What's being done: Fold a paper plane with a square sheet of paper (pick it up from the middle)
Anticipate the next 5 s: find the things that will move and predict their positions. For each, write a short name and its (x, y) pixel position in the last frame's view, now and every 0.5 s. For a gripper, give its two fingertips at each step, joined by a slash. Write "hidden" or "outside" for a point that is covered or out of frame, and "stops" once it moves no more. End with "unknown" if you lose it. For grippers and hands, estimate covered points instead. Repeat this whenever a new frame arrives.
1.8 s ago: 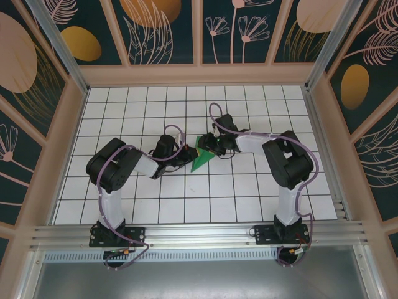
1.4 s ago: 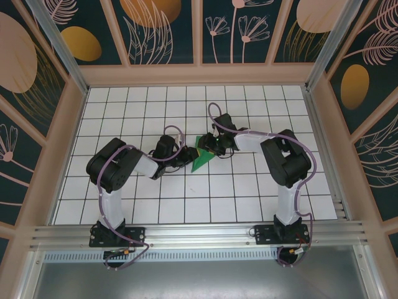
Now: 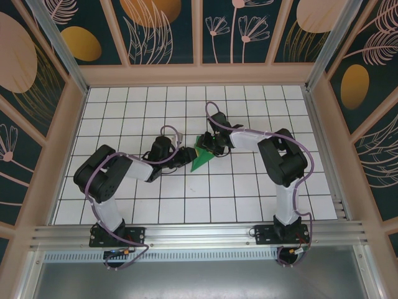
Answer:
robot's left gripper: (196, 155)/(198, 154) (195, 156)/(197, 155) (194, 157)/(195, 157) (189, 150)/(192, 148) (194, 153)/(197, 151) (196, 158)/(199, 157) (195, 159)/(197, 158) stops

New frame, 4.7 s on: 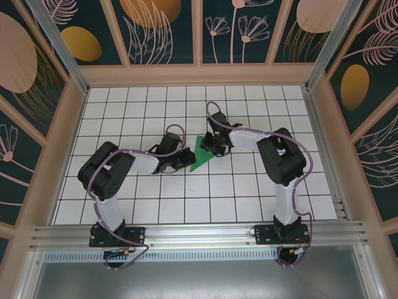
robot's right gripper: (204, 149)/(209, 151) (203, 148)/(208, 151) (203, 142)/(210, 145) (200, 145)/(201, 145) (201, 153)/(202, 153) (202, 152)/(203, 152) (205, 147)/(205, 147) (206, 140)/(206, 140) (209, 136)/(210, 136) (202, 143)/(203, 143) (207, 144)/(208, 144)

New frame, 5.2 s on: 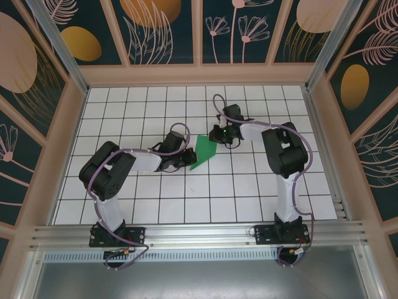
robot's left gripper: (195, 160)/(195, 160) (195, 160)/(195, 160) (195, 160)/(195, 160) (194, 160)/(194, 159) (195, 159)/(198, 159) (194, 164)/(196, 163) (193, 165)/(194, 165) (193, 166)/(194, 166) (191, 170)/(191, 170) (189, 174)/(189, 174) (193, 153)/(195, 153)
robot's right gripper: (210, 139)/(211, 139) (214, 131)/(215, 131) (202, 147)/(202, 147) (202, 151)/(203, 151) stops

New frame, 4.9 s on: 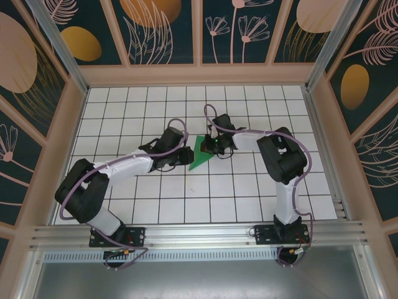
robot's left gripper: (191, 158)/(192, 158) (194, 159)/(195, 159) (191, 165)/(192, 165) (192, 165)/(192, 165) (192, 164)/(193, 164) (194, 165)/(194, 165) stops
robot's right gripper: (202, 151)/(202, 151) (201, 151)/(202, 151) (201, 150)/(201, 150) (198, 157)/(199, 157) (198, 158)/(199, 158) (198, 158)/(199, 158) (195, 159)/(195, 159) (194, 160)/(194, 160) (194, 160)/(194, 160) (193, 158)/(193, 159) (200, 146)/(200, 146)

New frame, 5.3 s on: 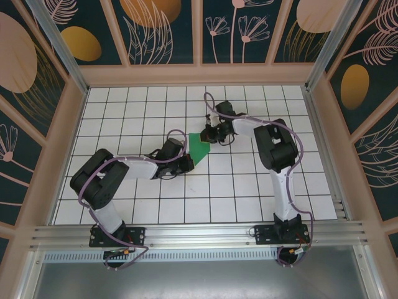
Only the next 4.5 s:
green paper plane: (198, 148) (200, 148) (199, 149) (199, 149) (199, 149) (197, 148) (195, 140) (193, 131) (188, 125) (179, 123)
robot's left gripper: (192, 167)/(192, 167) (190, 165)/(194, 164) (171, 151)/(187, 146) (165, 156)/(183, 149) (166, 156)/(183, 148) (168, 157)/(182, 148) (177, 148)/(186, 139) (185, 143)/(190, 136) (188, 138)/(189, 136) (185, 136)/(185, 136)
robot's right gripper: (201, 141)/(202, 141) (210, 125)/(215, 126) (201, 138)/(209, 141) (199, 142)/(206, 145) (197, 141)/(203, 145) (196, 142)/(196, 142) (195, 120)/(195, 120) (192, 116)/(192, 116) (191, 118)/(192, 118) (201, 116)/(209, 122)

